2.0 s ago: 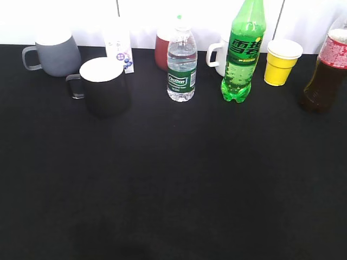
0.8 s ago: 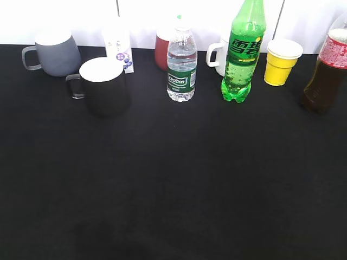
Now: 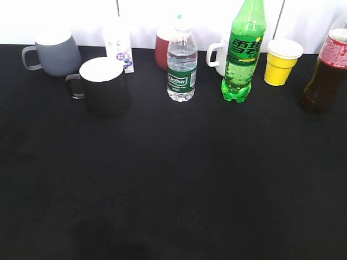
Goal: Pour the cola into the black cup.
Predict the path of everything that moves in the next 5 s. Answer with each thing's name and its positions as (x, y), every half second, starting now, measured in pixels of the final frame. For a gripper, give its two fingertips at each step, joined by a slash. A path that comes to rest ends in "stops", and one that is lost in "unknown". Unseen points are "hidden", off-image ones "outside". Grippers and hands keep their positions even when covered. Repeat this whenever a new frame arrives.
black mug with white interior: (101, 87) (101, 87) (101, 87) (101, 87) (100, 84) (100, 83) (101, 85) (103, 89) (86, 65) (67, 42) (66, 41)
robot's left gripper: outside (47, 88)/(60, 90) (50, 94)/(70, 97) (59, 88)/(79, 91) (58, 74)/(78, 77) (65, 78)/(82, 80) (66, 76)/(82, 78) (80, 75)/(82, 75) (65, 47)/(67, 48) (40, 10)/(43, 11) (40, 9)/(42, 10)
robot's right gripper: outside outside outside outside outside outside outside outside outside outside (341, 135)/outside

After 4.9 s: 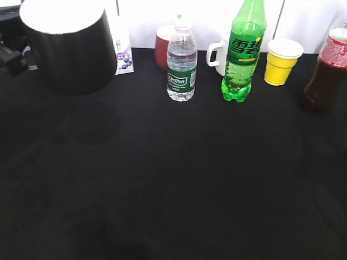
black mug with white interior: (66, 41) (66, 41) (66, 39) (65, 37) (66, 40) (70, 54) (96, 81) (151, 92) (215, 96) (240, 96) (241, 97)
cola bottle with red label: (332, 63) (332, 63) (332, 63) (332, 63) (337, 61) (342, 58) hidden hidden (342, 45) (337, 55) (334, 57)
robot's left gripper: (40, 9)/(43, 10) (40, 9)/(42, 10) (39, 5)/(42, 6) (39, 2)/(42, 3) (39, 2)/(42, 3) (43, 15)/(46, 16) (67, 33)/(69, 35) (166, 53)/(167, 55) (221, 52)/(222, 54) (237, 64)/(238, 66) (241, 55)/(242, 57)
robot's right gripper: outside (322, 133)/(344, 131) (313, 92)/(345, 93) (316, 73)/outside (315, 74)/(332, 75) (346, 35)/outside outside (346, 77)/outside (323, 88)/(342, 72) (337, 87)/outside (346, 86)/outside

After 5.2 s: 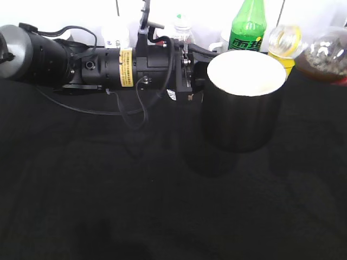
black mug with white interior: (241, 100) (240, 103) (240, 106) (240, 107) (240, 108) (211, 78) (182, 47) (154, 16) (128, 39) (103, 64) (89, 80)
cola bottle with red label: (332, 58) (329, 52) (328, 52) (328, 53) (328, 55) (334, 47) (340, 38) (346, 30) (346, 29) stops
robot's left gripper: (242, 65)/(243, 67) (241, 69)/(242, 71) (241, 71)/(242, 72) (241, 71)/(242, 73) (241, 72)/(241, 74) (240, 73)/(241, 75) (237, 72)/(238, 73) outside outside (32, 70)/(35, 70) (65, 72)/(67, 72)

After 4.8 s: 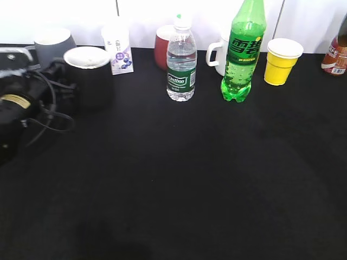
black mug with white interior: (87, 79) (92, 81) (94, 83) stops
cola bottle with red label: (345, 27) (345, 27) (345, 27) (345, 40) (344, 69) (341, 69) (338, 68) (340, 78) (343, 88) (343, 85) (341, 76)
robot's left gripper: (55, 69)/(58, 69) (70, 72)/(73, 72) (59, 72)/(71, 73) (48, 86)/(61, 87) outside outside stops
robot's right gripper: outside outside outside outside (346, 44)/outside (324, 87)/(343, 87) (321, 81)/(339, 82) (314, 103)/(345, 105) (317, 109)/outside (323, 101)/outside (315, 92)/(342, 95)

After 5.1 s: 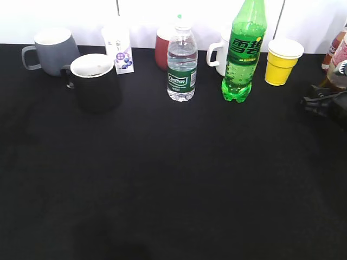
cola bottle with red label: (340, 75) (340, 74) (336, 71) (329, 67) stops
robot's right gripper: (315, 92)/(342, 95) (313, 94)/(342, 96) (315, 95)/(344, 97) (303, 96)/(338, 93) (328, 108)/outside outside stops

